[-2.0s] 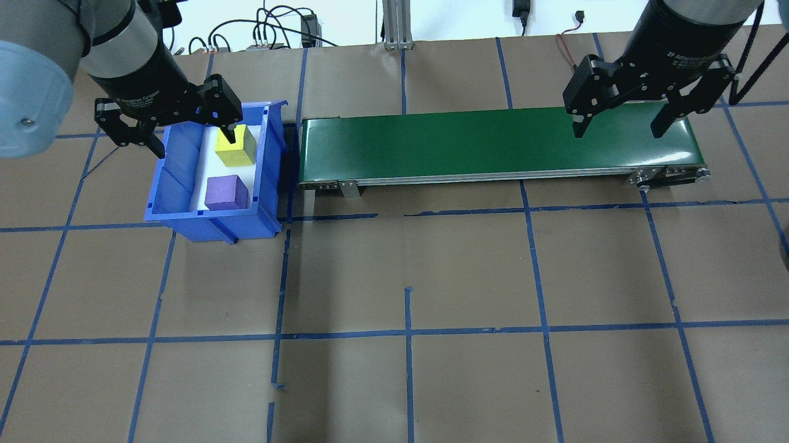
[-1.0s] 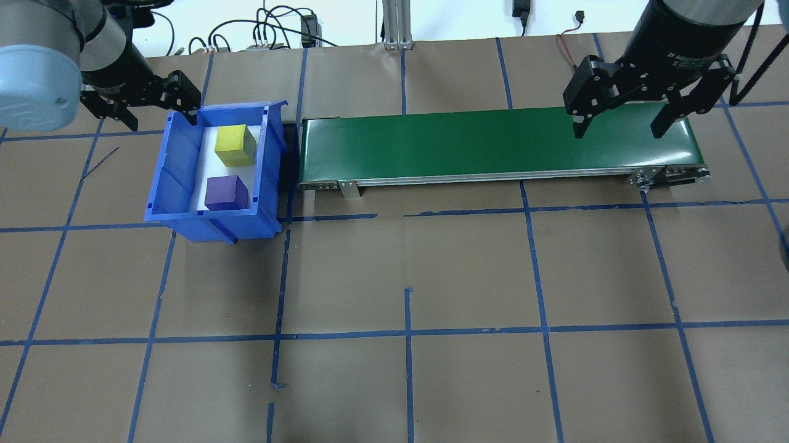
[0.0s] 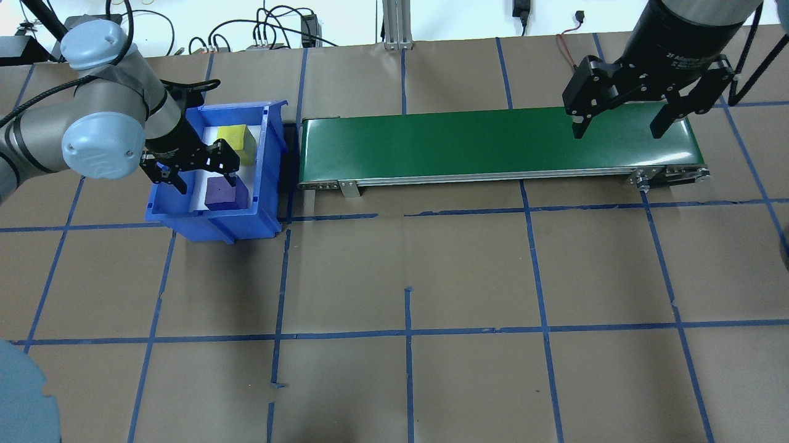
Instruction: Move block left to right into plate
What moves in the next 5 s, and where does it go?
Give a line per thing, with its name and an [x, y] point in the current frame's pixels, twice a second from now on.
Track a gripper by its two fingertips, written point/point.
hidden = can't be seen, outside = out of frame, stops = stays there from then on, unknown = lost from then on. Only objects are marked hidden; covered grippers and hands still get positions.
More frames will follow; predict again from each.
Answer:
purple cube: [227, 194] [227, 194] [221, 184] [208, 148] [248, 122] [321, 140] [346, 146] [364, 145] [381, 144] [398, 143] [414, 142]
robot's left gripper: [187, 190]/[232, 183] [197, 201]/[239, 195] [216, 199]/[229, 197] [193, 146]/[210, 145] [238, 120]/[257, 117] [311, 140]/[343, 135] [318, 145]/[363, 138] [296, 112]/[344, 104] [213, 100]/[261, 92] [195, 123]/[241, 117] [205, 140]/[247, 136]

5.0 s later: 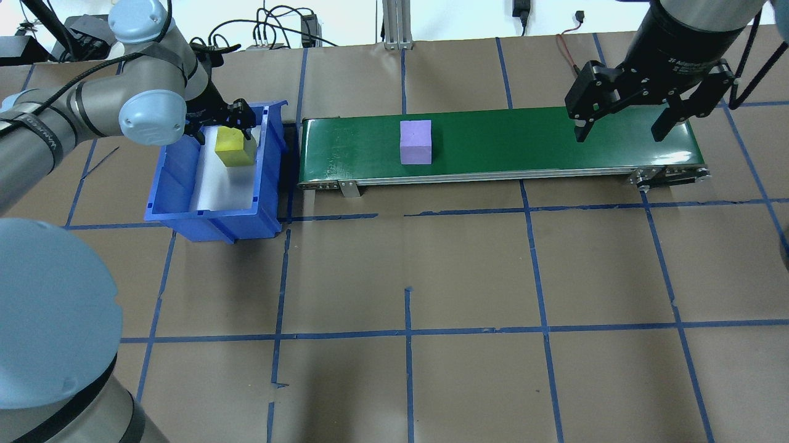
purple cube: [415, 141] [434, 141] [451, 140] [467, 139] [483, 138] [500, 138] [517, 137] [534, 136] [552, 135] [570, 135] [591, 135]
yellow cube: [235, 145] [234, 142] [220, 120] [264, 110] [315, 136] [341, 145] [357, 144] [374, 143] [391, 142] [408, 141] [425, 141]
robot's left gripper: [205, 141]/[247, 137] [226, 145]/[239, 143] [213, 115]/[226, 113] [256, 103]/[270, 100] [295, 141]/[339, 128] [297, 115]/[342, 102] [245, 94]/[299, 79] [166, 131]/[232, 114] [149, 155]/[219, 138] [152, 167]/[222, 156] [153, 163]/[220, 161]
robot's right gripper: [581, 136]/[652, 136] [582, 135]/[654, 135] [583, 134]/[655, 134] [624, 124]/[693, 128] [673, 130]/[728, 130] [653, 114]/[698, 116] [623, 102]/[661, 110] [589, 102]/[626, 112] [558, 117]/[595, 126] [558, 127]/[594, 133] [571, 143]/[590, 145]

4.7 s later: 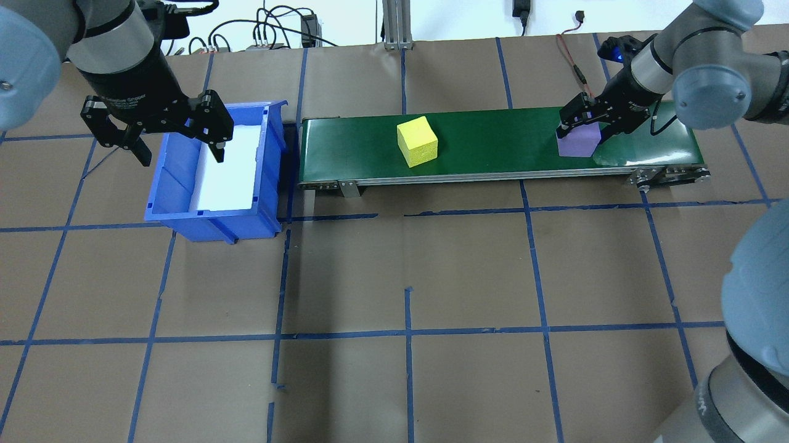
purple cube: [578, 135] [611, 133] [692, 127] hidden hidden hidden hidden hidden hidden hidden hidden
yellow cube: [417, 141] [434, 140] [452, 139] [468, 138] [485, 137] [503, 137] [520, 136] [537, 135] [554, 134] [570, 134] [591, 134]
robot's left gripper: [151, 161]/[219, 157] [158, 165]/[224, 162] [159, 166]/[225, 162] [164, 168]/[229, 164] [167, 175]/[231, 171] stops
robot's right gripper: [561, 136]/[592, 140] [596, 144]/[604, 144] [677, 138]/[686, 136] outside outside outside [781, 165]/outside [644, 122]/[684, 112] [582, 117]/[620, 110] [567, 125]/[603, 118] [576, 142]/[587, 140]

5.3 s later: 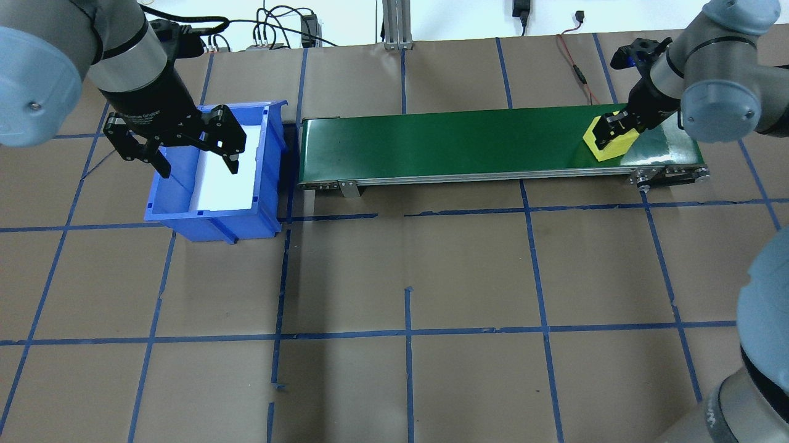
yellow cube: [610, 134] [710, 162] [787, 217] hidden hidden hidden hidden hidden hidden hidden hidden
robot's left gripper: [170, 173]/[233, 169] [170, 173]/[233, 169] [170, 173]/[233, 169] [167, 168]/[231, 164] [156, 163]/[224, 159] [157, 161]/[224, 157] [158, 165]/[225, 161] [162, 169]/[228, 166] stops
robot's right gripper: [605, 145]/[616, 143] [707, 154]/[720, 151] outside outside outside outside outside [746, 183]/outside [594, 123]/[663, 125] [567, 119]/[638, 117] [566, 130]/[636, 126]

